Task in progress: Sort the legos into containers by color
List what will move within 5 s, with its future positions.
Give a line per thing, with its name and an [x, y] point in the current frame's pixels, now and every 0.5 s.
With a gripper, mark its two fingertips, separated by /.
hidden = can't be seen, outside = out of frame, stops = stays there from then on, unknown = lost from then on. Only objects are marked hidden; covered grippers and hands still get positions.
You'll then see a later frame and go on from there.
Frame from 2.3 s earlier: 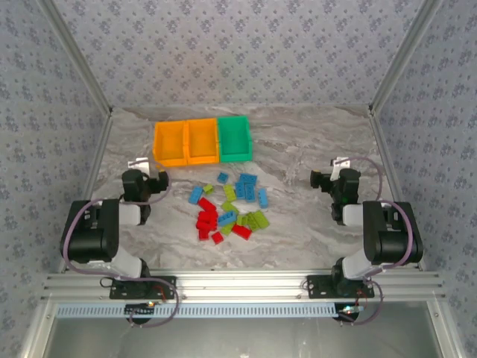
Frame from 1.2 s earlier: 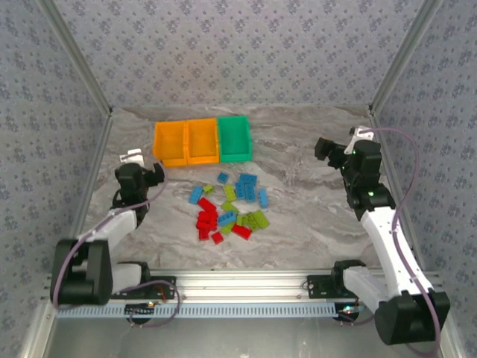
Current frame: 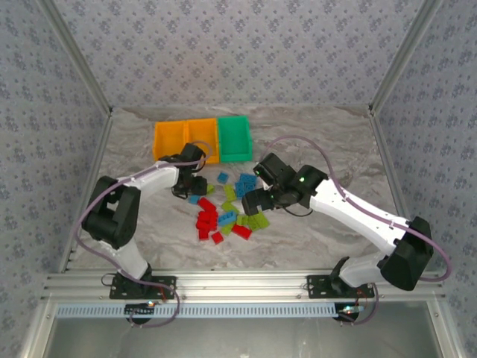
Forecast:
long blue brick: [195, 195] [181, 175] [169, 156] [171, 142] hidden [171, 147] hidden hidden hidden hidden hidden
robot's left gripper: [186, 191]/[201, 191] [190, 194]/[198, 194] [157, 145]/[165, 142] [164, 142]/[175, 140] [177, 145]/[191, 143] [202, 188]/[216, 191] [210, 188]/[214, 189] [193, 136]/[198, 137] [195, 140]/[205, 140] [180, 137]/[193, 139] [163, 179]/[178, 182]
robot's right gripper: [249, 206]/[276, 199] [243, 208]/[270, 198] [227, 199]/[254, 187] [237, 197]/[266, 188] [241, 192]/[270, 187] [242, 192]/[271, 187] [244, 195]/[273, 190] [243, 196]/[272, 191] [247, 200]/[276, 195] [236, 197]/[257, 191] [227, 186]/[245, 181]

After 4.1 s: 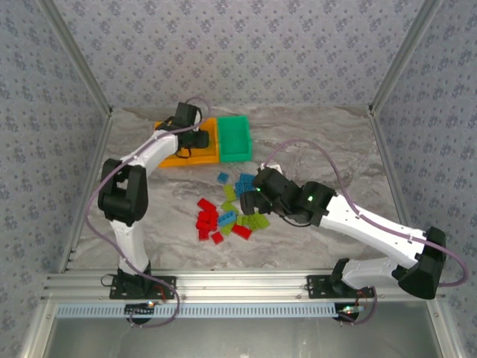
long red brick: [206, 205] [206, 205] [206, 205] [206, 206] [206, 201] [210, 180] [225, 161] [240, 142] stops
robot's left gripper: [194, 140]/[204, 140] [173, 143]/[186, 146] [159, 181]/[176, 183] [134, 183]/[165, 183] [136, 185]/[167, 186] [142, 184]/[172, 187] [152, 185]/[181, 188] [170, 190]/[195, 186] [198, 179]/[220, 176] [214, 177]/[229, 176] [217, 178]/[224, 177]
robot's right gripper: [247, 200]/[276, 195] [232, 196]/[253, 190] [220, 191]/[239, 185] [194, 209]/[213, 198] [203, 205]/[212, 200] [206, 171]/[213, 169] [225, 129]/[233, 128] [223, 130]/[234, 127] [244, 169]/[270, 158] [253, 205]/[281, 195] [254, 203]/[282, 194]

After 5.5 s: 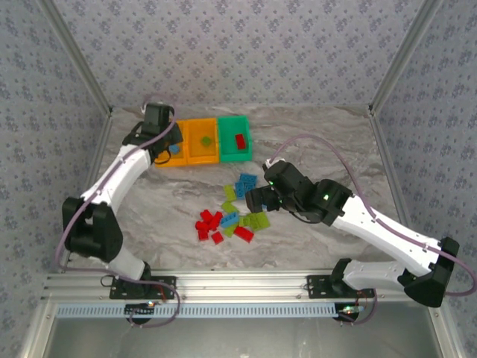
long green brick: [230, 192] [230, 192] [230, 192] [230, 192] [230, 193] [227, 195] [220, 172] hidden hidden [200, 139] [200, 139]
long blue brick: [240, 190] [240, 190] [240, 190] [240, 190] [241, 192] [244, 207] stops
robot's left gripper: [167, 134]/[175, 132] [162, 135]/[171, 131] [160, 132]/[172, 126] [151, 169]/[175, 168] [157, 182]/[184, 186] [158, 183]/[184, 187] [145, 183]/[174, 183] [141, 184]/[170, 182] [146, 188]/[174, 186] [153, 190]/[180, 185] [193, 207]/[214, 204]
robot's right gripper: [251, 197]/[280, 189] [262, 197]/[291, 191] [256, 197]/[284, 191] [223, 186]/[241, 179] [219, 189]/[232, 182] [220, 192]/[226, 189] [211, 164]/[218, 160] [197, 131]/[203, 129] [187, 132]/[197, 126] [198, 132]/[221, 116] [263, 191]/[291, 180]

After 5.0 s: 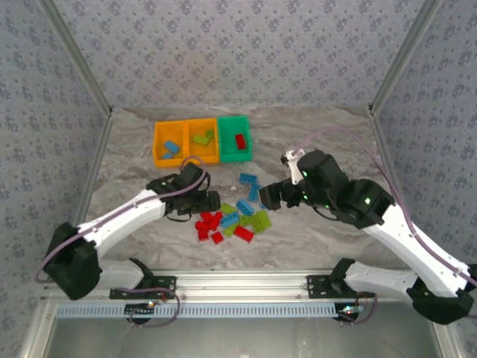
small red brick: [206, 216] [208, 218] [205, 220] [219, 177] hidden [231, 136] [233, 135] [233, 135] [233, 135] [233, 135] hidden
long blue brick: [264, 198] [264, 198] [264, 198] [264, 198] [264, 198] [264, 198] [264, 198] [266, 198] [241, 179] [199, 152] [189, 151]
robot's left gripper: [192, 207]/[214, 204] [197, 216]/[213, 210] [199, 219]/[210, 215] [209, 188]/[217, 186] [225, 128]/[233, 127] [225, 125]/[239, 123] [186, 161]/[204, 166] [165, 181]/[191, 198] [164, 181]/[190, 198] [135, 178]/[167, 183] [139, 183]/[171, 189]
robot's right gripper: [263, 191]/[290, 180] [269, 197]/[298, 190] [259, 207]/[288, 199] [257, 205]/[285, 197] [274, 197]/[303, 193] [279, 201]/[309, 198] [263, 194]/[286, 193] [259, 198]/[271, 198] [256, 183]/[262, 183] [183, 147]/[188, 145] [174, 139]/[183, 135]

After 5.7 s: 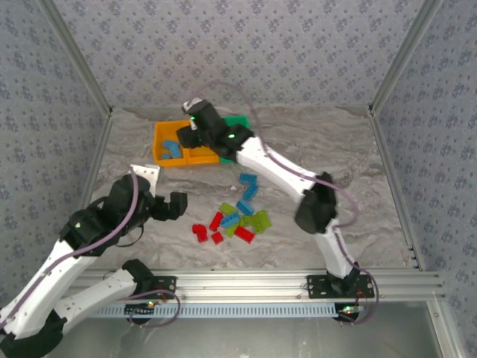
long red brick: [216, 221] [216, 221] hidden hidden hidden hidden [238, 150] hidden hidden [238, 150] [238, 150]
robot's left gripper: [153, 191]/[183, 195] [189, 212]/[211, 217] [207, 223]/[218, 226] [213, 210]/[218, 212] [228, 128]/[233, 128] [228, 124]/[240, 125] [226, 174]/[251, 176] [238, 177]/[260, 180] [240, 178]/[255, 180] [187, 129]/[203, 125] [163, 145]/[183, 138]
robot's right gripper: [183, 133]/[199, 127] [250, 198]/[271, 191] [273, 213]/[296, 208] [271, 215]/[295, 210] [275, 205]/[300, 202] [275, 205]/[301, 203] [276, 205]/[302, 203] stops

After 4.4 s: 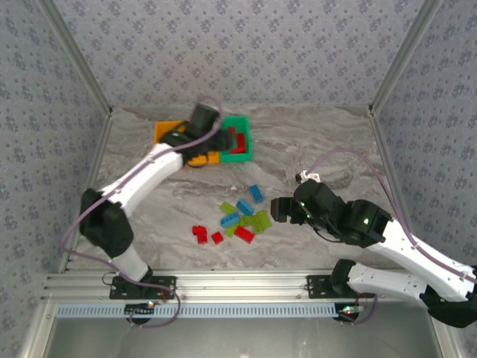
small red brick: [199, 230] [199, 230] [199, 230] [199, 230] hidden hidden hidden hidden hidden [230, 142] [230, 142]
robot's left gripper: [211, 140]/[227, 139] [165, 145]/[180, 139] [165, 138]/[189, 131] [152, 162]/[181, 173] [131, 175]/[164, 183] [127, 176]/[160, 181] [129, 175]/[161, 180] [150, 175]/[178, 187] [175, 183]/[197, 198] [170, 184]/[193, 196] [194, 186]/[216, 199]
robot's right gripper: [275, 205]/[302, 203] [276, 206]/[302, 205] [273, 208]/[300, 206] [207, 238]/[230, 227] [186, 239]/[204, 226] [193, 238]/[206, 226] [194, 227]/[201, 221] [204, 204]/[211, 200] [228, 140]/[235, 139] [225, 132]/[237, 130] [262, 183]/[281, 177]

